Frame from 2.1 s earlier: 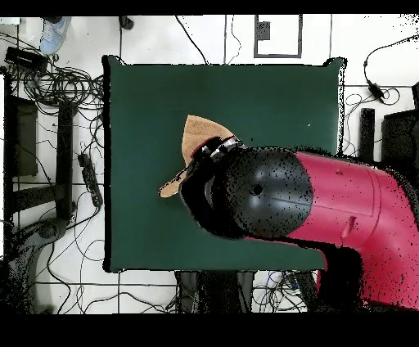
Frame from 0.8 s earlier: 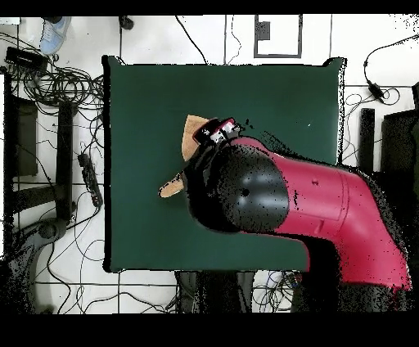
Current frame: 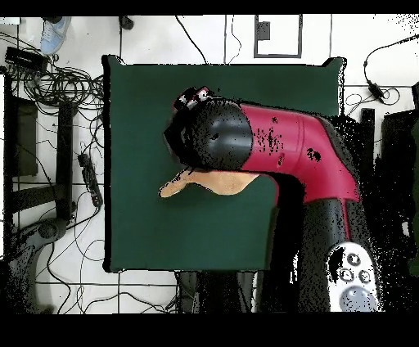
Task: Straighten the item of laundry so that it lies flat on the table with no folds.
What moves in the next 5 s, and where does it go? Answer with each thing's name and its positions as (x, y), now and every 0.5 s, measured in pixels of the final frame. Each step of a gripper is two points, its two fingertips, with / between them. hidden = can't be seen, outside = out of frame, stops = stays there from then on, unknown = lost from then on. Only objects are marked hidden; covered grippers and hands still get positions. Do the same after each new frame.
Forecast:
gripper: (205, 100)/(217, 114) (185, 77)/(198, 91) (171, 53)/(185, 67) (203, 45)/(214, 60) (263, 56)/(271, 72) (276, 82)/(284, 97) (260, 92)/(269, 105) (248, 90)/(257, 103) (239, 83)/(247, 95) (231, 90)/(238, 101) (223, 99)/(229, 110)

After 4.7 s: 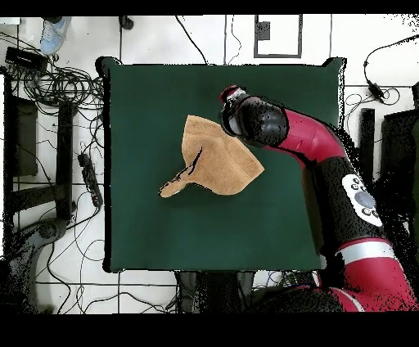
tan towel: (215, 159) (215, 159) (215, 159) (215, 159) (215, 159) (215, 159) (215, 158) (213, 156) (211, 153) stops
gripper: (229, 92)/(236, 104) (218, 102)/(225, 113) (205, 114)/(212, 124) (202, 117)/(209, 128) (200, 117)/(207, 128) (197, 119)/(203, 129) (197, 119)/(203, 129) (199, 123)/(199, 124) (194, 119)/(194, 119) (191, 116)/(193, 119) (183, 113)/(192, 122)

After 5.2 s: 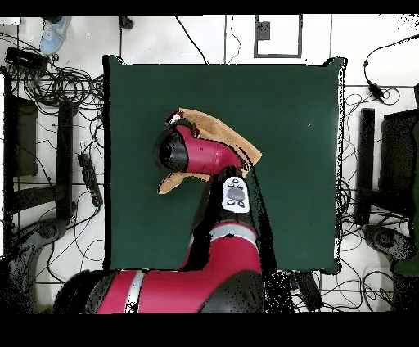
tan towel: (209, 151) (211, 149) (211, 146) (213, 144) (213, 143) (213, 142) (211, 138) (209, 130) (211, 111) (232, 130) (245, 122)
gripper: (184, 113)/(193, 122) (196, 110)/(203, 120) (202, 103)/(209, 113) (206, 104)/(210, 110) (215, 105)/(215, 105) (216, 106)/(216, 106) (214, 110)/(214, 110) (211, 116)/(211, 116) (225, 113)/(225, 113) (242, 112)/(242, 112) (263, 115)/(263, 115)

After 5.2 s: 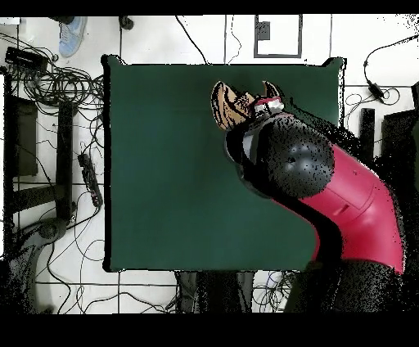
tan towel: (249, 119) (238, 124) (223, 131) (221, 121) (223, 115) (222, 119) (226, 110) (228, 100) (224, 89) (221, 77) (216, 71)
gripper: (268, 114)/(268, 114) (255, 119)/(255, 119) (242, 120)/(242, 120) (238, 109)/(238, 109) (240, 103)/(240, 103) (239, 113)/(239, 113) (244, 96)/(244, 96) (248, 72)/(248, 72) (239, 55)/(239, 55) (231, 38)/(231, 38) (222, 33)/(222, 33)

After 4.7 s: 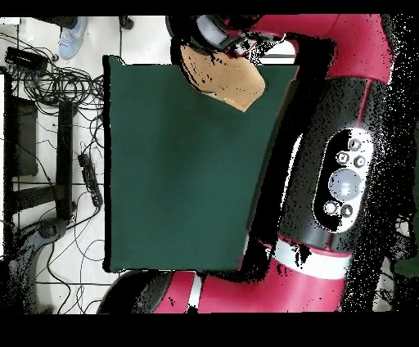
tan towel: (221, 73) (215, 70) (219, 68) (221, 65) (225, 66) (221, 81) (223, 99) (225, 107) (225, 110) (227, 112) (227, 114)
gripper: (229, 36)/(229, 36) (220, 34)/(220, 34) (232, 24)/(232, 24) (239, 36)/(239, 36) (239, 63)/(239, 63) (240, 81)/(240, 81) (241, 93)/(241, 93) (242, 102)/(242, 102) (239, 107)/(239, 107) (243, 106)/(243, 106) (246, 107)/(246, 107)

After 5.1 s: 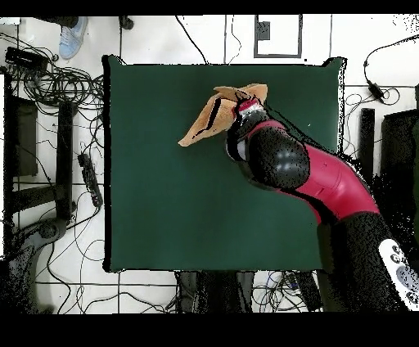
tan towel: (227, 115) (226, 117) (226, 118) (226, 121) (226, 123) (227, 124) (227, 125) (227, 127) (228, 129) stops
gripper: (246, 107)/(246, 107) (241, 115)/(241, 115) (243, 121)/(243, 121) (247, 126)/(247, 126) (251, 133)/(251, 133) (250, 135)/(250, 135) (249, 136)/(249, 136) (246, 140)/(246, 140) (249, 148)/(249, 148) (254, 153)/(254, 153) (251, 156)/(251, 156)

